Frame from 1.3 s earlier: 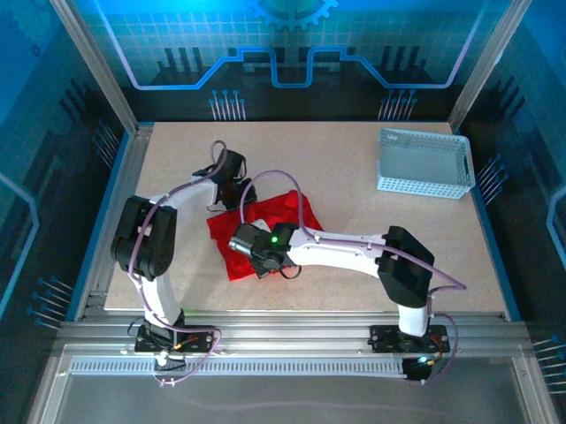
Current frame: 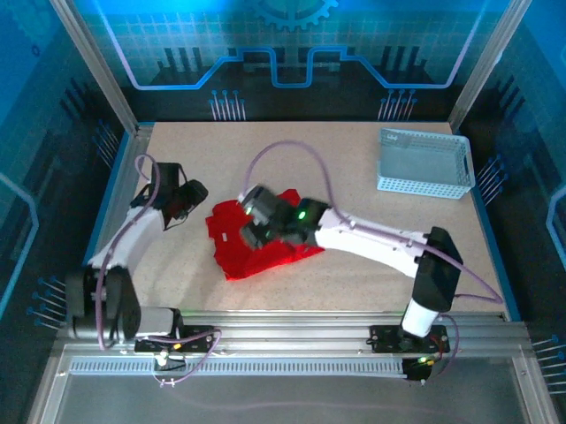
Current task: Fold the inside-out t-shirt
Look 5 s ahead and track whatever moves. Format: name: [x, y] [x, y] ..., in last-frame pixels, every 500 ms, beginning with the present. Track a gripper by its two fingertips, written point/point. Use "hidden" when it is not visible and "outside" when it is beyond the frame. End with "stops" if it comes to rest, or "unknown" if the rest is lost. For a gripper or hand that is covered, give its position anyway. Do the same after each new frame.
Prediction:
red t-shirt: [264, 235] [272, 231] [280, 228] [287, 224] [287, 224] [288, 220] [288, 219] [288, 219] [285, 219] stops
robot's left gripper: [190, 204]/[202, 193] [229, 247]/[239, 240] [243, 218]/[252, 214] [266, 186]/[283, 184] [249, 251]/[264, 246] [265, 266]/[275, 263] [259, 251]/[273, 249] [303, 190]/[314, 186] [305, 187]/[315, 184] [305, 183]/[318, 179] [240, 196]/[260, 187]
robot's right gripper: [250, 233]/[267, 220] [279, 203]/[294, 198] [314, 227]/[325, 227] [315, 211]/[335, 213] [305, 194]/[320, 194] [300, 176]/[301, 176] [310, 190]/[324, 187] [322, 214]/[338, 212] [329, 230]/[339, 230] [326, 245]/[332, 245] [318, 210]/[337, 210]

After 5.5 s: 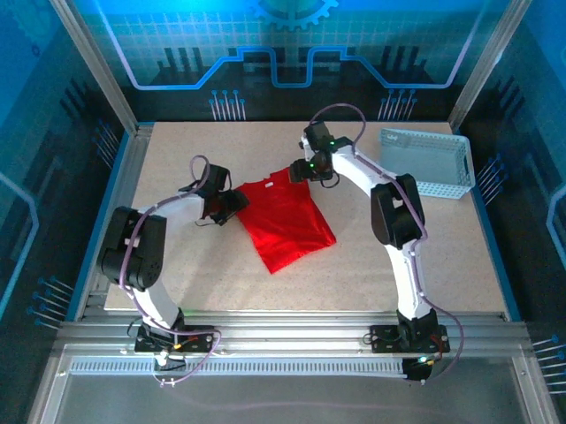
red t-shirt: [282, 218] [282, 219] [282, 220] [281, 212] [281, 204] [281, 207] [282, 225] [283, 244] [280, 246] stops
robot's left gripper: [231, 215]/[244, 205] [239, 209]/[247, 202] [241, 208]/[243, 206] [262, 197]/[263, 197] [257, 189]/[258, 188] [242, 155]/[243, 154] [245, 188]/[246, 188] [245, 244]/[246, 244] [240, 251]/[241, 250] [217, 238]/[232, 231] [241, 263]/[259, 257]
robot's right gripper: [295, 178]/[313, 176] [289, 184]/[306, 181] [290, 188]/[295, 187] [298, 189]/[300, 189] [304, 175]/[305, 175] [301, 142]/[302, 143] [309, 174]/[310, 174] [323, 233]/[324, 233] [309, 226]/[310, 226] [309, 221]/[326, 217] [307, 253]/[326, 247]

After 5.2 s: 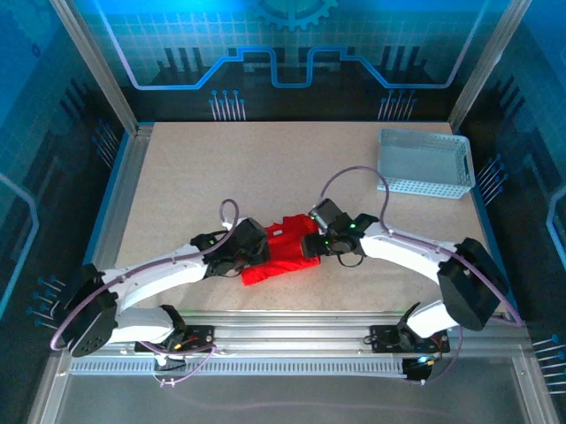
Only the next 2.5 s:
red t-shirt: [277, 249] [279, 249] [251, 210] [212, 172] [196, 163] [196, 163]
robot's left gripper: [243, 255]/[263, 251] [264, 265]/[290, 264] [236, 225]/[261, 224] [188, 179]/[215, 181] [174, 164]/[204, 169] [186, 195]/[216, 197]
robot's right gripper: [309, 247]/[331, 243] [333, 235]/[360, 235] [341, 238]/[369, 239] [352, 236]/[381, 238] [366, 213]/[398, 217] [370, 204]/[400, 203]

